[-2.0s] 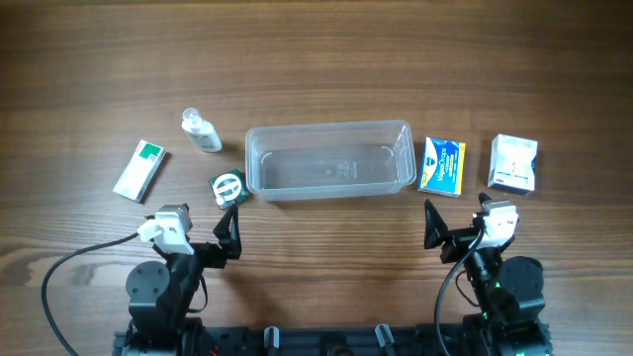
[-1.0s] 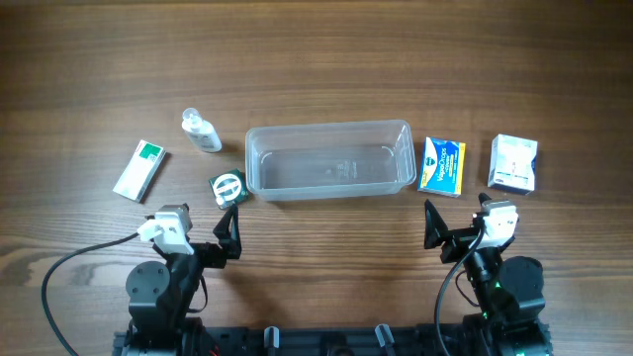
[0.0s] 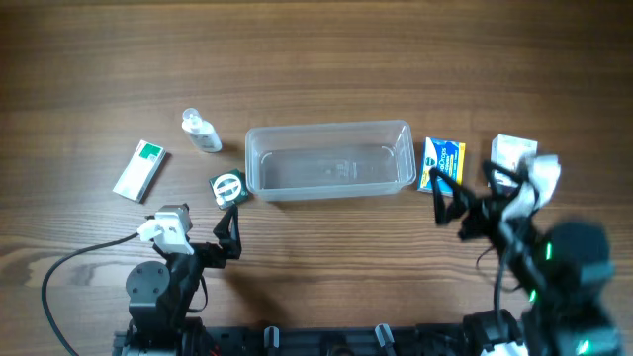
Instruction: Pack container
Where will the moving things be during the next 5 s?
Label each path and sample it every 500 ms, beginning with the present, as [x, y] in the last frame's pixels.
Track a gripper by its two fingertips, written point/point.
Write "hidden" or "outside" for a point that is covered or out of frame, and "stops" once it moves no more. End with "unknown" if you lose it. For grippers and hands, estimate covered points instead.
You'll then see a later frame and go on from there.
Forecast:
blue and yellow VapoDrops box: [442, 166] [442, 166] [442, 166] [433, 153] [424, 139] [414, 126] [386, 157] [374, 165] stops
white box with blue sides: [513, 164] [513, 164] [513, 164] hidden hidden hidden [513, 164] [513, 164] [513, 164] [516, 166] [486, 156]
robot's right gripper: [435, 174]/[483, 166] [438, 140]/[486, 155] [432, 157]/[476, 173] [426, 168]/[471, 180] [429, 168]/[457, 178] [394, 126]/[430, 129] [365, 161]/[398, 161] [367, 141]/[417, 141] [546, 130]/[596, 160] [493, 160]/[533, 174] [490, 136]/[522, 147]

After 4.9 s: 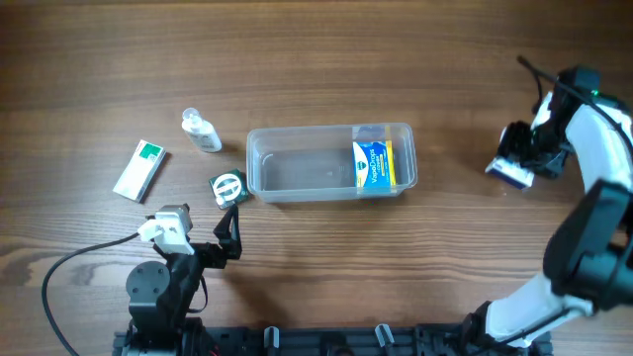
white box with blue sides: [517, 159] [363, 142] [335, 163] stops
robot's left gripper: [188, 206]/[234, 207] [188, 206]/[234, 207] [188, 206]/[234, 207] [188, 206]/[234, 207] [188, 206]/[234, 207] [188, 206]/[234, 207] [188, 206]/[234, 207] [188, 206]/[234, 207] [188, 206]/[234, 207] [189, 205]/[234, 205] [123, 156]/[184, 143]
robot's right gripper: [498, 154]/[528, 167] [348, 152]/[384, 149] [323, 172]/[356, 171] [326, 155]/[367, 149] [366, 136]/[366, 136] [345, 171]/[345, 171] [383, 145]/[383, 145] [379, 164]/[379, 164] [420, 103]/[456, 107] [481, 121]/[547, 131] [455, 108]/[520, 118]

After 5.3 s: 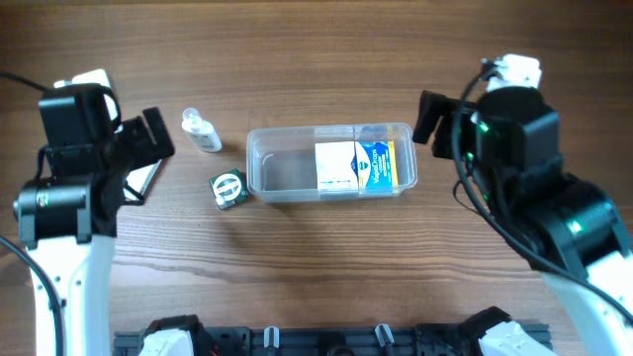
long white and green box: [139, 171] [139, 171] [139, 171] [138, 172] [138, 172] [142, 176] [154, 153] [235, 142] [292, 150] stops
robot's left gripper: [91, 140]/[153, 123] [84, 170]/[137, 150] [94, 171]/[146, 160] [109, 162]/[153, 167] [127, 164]/[157, 168] [139, 177]/[160, 175] [130, 164]/[142, 160] [259, 136]/[262, 136] [295, 140]/[302, 155] [292, 144]/[295, 156] [289, 136]/[295, 165]
robot's right gripper: [425, 100]/[488, 109] [388, 110]/[443, 114] stops

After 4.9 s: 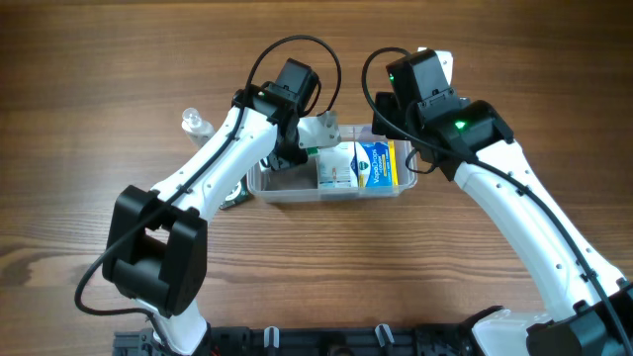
small dark green box with round logo: [228, 189] [228, 189] [228, 189] [228, 189] [228, 189] [228, 189] [228, 189] [228, 189] [226, 192] [222, 197] [255, 159]
robot's left gripper: [290, 141]/[294, 159] [283, 130]/[300, 171] [301, 150]/[303, 152] [298, 157]/[305, 162] [192, 156]/[235, 156] [199, 202]/[235, 186] [209, 197]/[243, 182] [212, 195]/[241, 183] [212, 198]/[240, 187] [209, 207]/[235, 197] [215, 160]/[241, 156]
robot's right gripper: [387, 111]/[442, 114] [387, 111]/[442, 114] [387, 111]/[442, 114] [387, 111]/[442, 114] [387, 111]/[442, 114] [387, 110]/[442, 114] [387, 111]/[442, 114] [387, 111]/[442, 114] [387, 110]/[442, 114] [492, 95]/[540, 124] [546, 110]/[587, 148]

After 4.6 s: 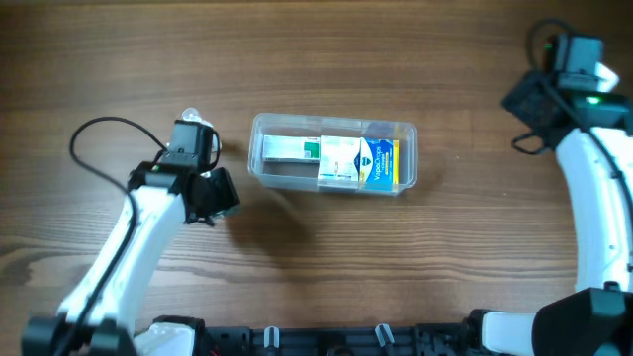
small dark green box with round logo: [221, 198] [268, 145] hidden hidden [341, 144] stops
small white bottle: [202, 132] [202, 132] [202, 132] [202, 132] [202, 132] [202, 132] [213, 135] [233, 141] [248, 146] hidden hidden
robot's left gripper: [205, 205]/[231, 195] [233, 141]/[260, 140] [336, 119]/[360, 125] [328, 144]/[359, 149] [262, 92]/[306, 90] [158, 120]/[197, 105] [188, 124]/[203, 119] [176, 122]/[185, 120] [257, 151]/[268, 153] [295, 168]/[304, 171] [300, 160]/[312, 164]
robot's right gripper: [528, 103]/[571, 139] [546, 109]/[587, 148] stops

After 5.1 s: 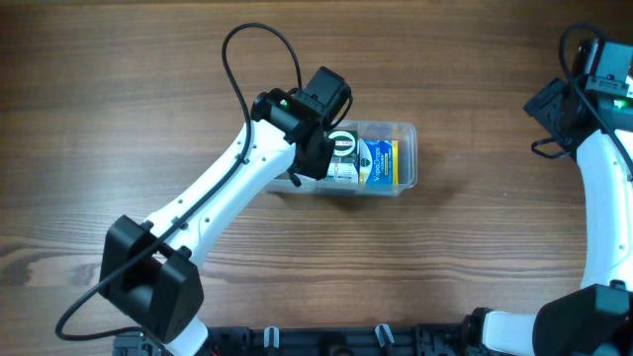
small dark green box with round logo: [342, 146] [344, 146] [345, 146] [346, 146] [346, 146] [348, 146] [349, 146] [357, 148] [372, 148] stops
robot's left gripper: [297, 159]/[316, 165] [278, 146]/[309, 154] [287, 125]/[320, 133] [311, 129]/[338, 139] [318, 130]/[339, 138] [323, 129]/[338, 135] [321, 131]/[325, 133] [310, 151]/[310, 151] [318, 143]/[335, 151] [321, 132]/[345, 144] [329, 137]/[337, 142]

